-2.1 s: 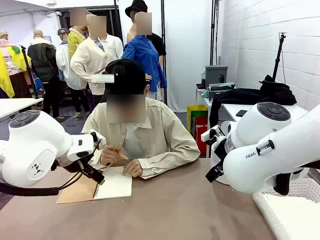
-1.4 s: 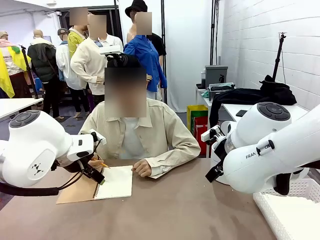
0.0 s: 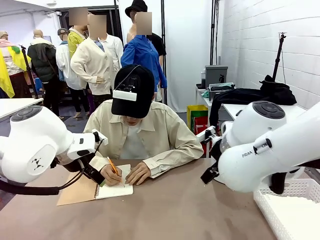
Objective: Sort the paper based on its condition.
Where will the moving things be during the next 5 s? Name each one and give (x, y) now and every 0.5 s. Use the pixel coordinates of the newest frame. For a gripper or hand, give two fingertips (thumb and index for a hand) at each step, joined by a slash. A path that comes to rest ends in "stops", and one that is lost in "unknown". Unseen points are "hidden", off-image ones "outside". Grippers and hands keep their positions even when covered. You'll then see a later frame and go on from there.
orange pencil: (115, 172) (117, 173) (115, 173) (114, 172) (114, 172) (108, 173) (111, 173) (104, 174) (106, 173) (87, 174) (96, 178)
hand on the left: (121, 175)/(121, 181) (122, 177)/(122, 182) (121, 176)/(120, 182) (119, 176)/(118, 181) (119, 176)/(118, 181) (113, 176)/(110, 182) (116, 177)/(115, 182) (109, 178)/(106, 184) (111, 178)/(109, 183) (91, 185)/(87, 193) (104, 179)/(99, 188)
hand on the right: (130, 173)/(126, 179) (130, 173)/(126, 179) (130, 173)/(126, 179) (130, 173)/(126, 179) (130, 173)/(126, 179) (130, 173)/(126, 179) (130, 173)/(126, 179) (130, 173)/(126, 179) (130, 173)/(126, 179) (130, 173)/(126, 180) (118, 185)/(121, 199)
robot's left gripper: (104, 185)/(89, 175) (101, 179)/(90, 168) (85, 147)/(76, 137) (73, 129)/(63, 118) (71, 126)/(62, 115) (71, 121)/(61, 111) (75, 118)/(66, 108) (64, 117)/(55, 105) (61, 116)/(50, 105) stops
robot's right gripper: (223, 171)/(206, 183) (203, 172)/(185, 182) (205, 141)/(187, 149) (214, 108)/(195, 114) (216, 102)/(196, 109) (214, 108)/(195, 114) (211, 106)/(193, 114) (212, 102)/(194, 110) (213, 102)/(194, 110) (213, 101)/(194, 110) (213, 99)/(194, 106)

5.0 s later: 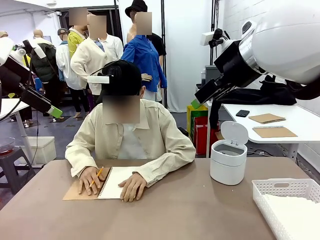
white sheet of paper: (121, 182) (122, 182) (121, 181) (120, 178) (120, 176) (120, 173) (122, 173) (125, 164) (129, 163) (128, 165) (124, 160)
orange pencil: (96, 178) (96, 178) (96, 178) (95, 178) (95, 178) (95, 178) (95, 178) (95, 178) (95, 178) (97, 175) (103, 161)
hand on the left: (104, 179)/(99, 188) (104, 179)/(100, 188) (104, 179)/(100, 188) (104, 180)/(99, 189) (103, 180)/(99, 189) (103, 180)/(98, 189) (103, 180)/(98, 189) (103, 180)/(98, 189) (103, 180)/(98, 189) (106, 176)/(102, 184) (113, 160)/(112, 167)
hand on the right: (118, 185)/(121, 199) (118, 186)/(121, 196) (121, 186)/(121, 190) (124, 178)/(123, 180) (126, 175)/(126, 178) (129, 173)/(129, 176) (128, 170)/(127, 175) (133, 165)/(130, 169) (136, 164)/(132, 170) (135, 164)/(131, 172) (132, 162)/(127, 166)

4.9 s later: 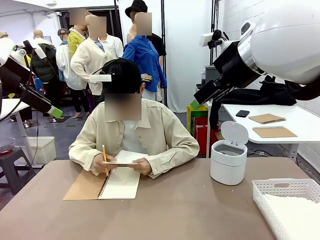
white sheet of paper: (126, 159) (115, 163) (157, 161) (169, 168) (176, 163) (179, 161) (179, 161) stops
orange pencil: (106, 161) (93, 161) (90, 167) (89, 167) (91, 168) (93, 168) (92, 174) (92, 177) (97, 173) (103, 160) (110, 173)
hand on the left: (115, 160)/(114, 166) (104, 162)/(103, 169) (99, 171)/(102, 178) (96, 169)/(98, 176) (98, 169)/(99, 177) (100, 170)/(99, 178) (102, 175)/(96, 185) (100, 177)/(95, 187) (103, 176)/(98, 184) (111, 166)/(109, 173) (114, 176)/(115, 180)
hand on the right: (133, 161)/(127, 166) (129, 162)/(126, 166) (158, 160)/(154, 167) (166, 167)/(162, 173) (172, 165)/(165, 170) stops
robot's right gripper: (213, 99)/(193, 107) (213, 99)/(193, 107) (213, 99)/(193, 107) (213, 99)/(193, 107) (213, 99)/(193, 107) (214, 106)/(193, 110) (220, 132)/(198, 124) (218, 144)/(196, 133) (214, 151)/(193, 137) (205, 167)/(186, 148) (193, 174)/(178, 152)

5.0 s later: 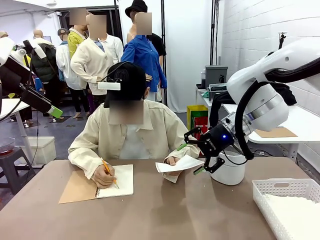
white sheet of paper: (179, 164) (179, 163) (179, 163) (179, 163) (179, 161) (195, 159) (233, 158) (275, 163) (291, 167) (292, 175) (296, 190)
hand on the right: (174, 165)/(167, 171) (174, 164)/(167, 170) (174, 164)/(167, 170) (173, 164)/(167, 170) (171, 163)/(166, 170) (169, 166)/(163, 170) (167, 168)/(159, 171) stops
robot's right gripper: (193, 174)/(178, 152) (190, 176)/(176, 156) (184, 172)/(178, 163) (181, 167)/(181, 167) (177, 162)/(177, 162) (185, 149)/(185, 149) (230, 158)/(230, 158) (278, 161)/(277, 161) (290, 165)/(289, 165) (290, 172)/(290, 172) (299, 190)/(299, 190)

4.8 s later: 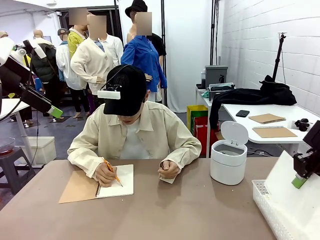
white sheet of paper: (295, 187) (298, 193) (292, 196) (289, 198) (291, 202) (294, 207) (297, 211) (298, 216) stops
robot's right gripper: (297, 188)/(296, 188) (302, 193)/(302, 193) (299, 203)/(298, 203) (298, 208)/(297, 208) (300, 212)/(300, 212) (305, 214)/(304, 214) outside/(312, 212) outside outside outside (296, 152)/(281, 165)

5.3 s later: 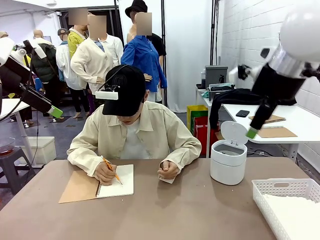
orange pencil: (112, 170) (112, 170) (111, 170) (111, 170) (110, 170) (108, 169) (98, 169) (89, 168) (83, 169) (91, 179) (91, 179)
hand on the left: (116, 170)/(116, 175) (116, 170)/(115, 175) (115, 170)/(115, 175) (115, 170)/(114, 175) (115, 170)/(114, 175) (113, 170)/(112, 175) (105, 169)/(104, 177) (97, 168)/(97, 178) (92, 170)/(92, 181) (98, 179)/(96, 189) (98, 179)/(97, 189)
hand on the right: (166, 170)/(158, 172) (166, 170)/(158, 172) (166, 170)/(158, 172) (166, 170)/(157, 172) (166, 170)/(157, 172) (164, 170)/(156, 172) (154, 172)/(149, 177) (144, 174)/(142, 181) (133, 178)/(133, 186) (118, 185)/(117, 192) (118, 183)/(117, 190)
robot's right gripper: (264, 128)/(254, 141) (223, 98)/(211, 109) (203, 92)/(189, 102) (200, 91)/(186, 99) (201, 91)/(186, 99) (201, 91)/(186, 99) (201, 91)/(186, 99) (201, 91)/(186, 99) (201, 91)/(186, 99) (201, 90)/(186, 98) (199, 88)/(185, 96)

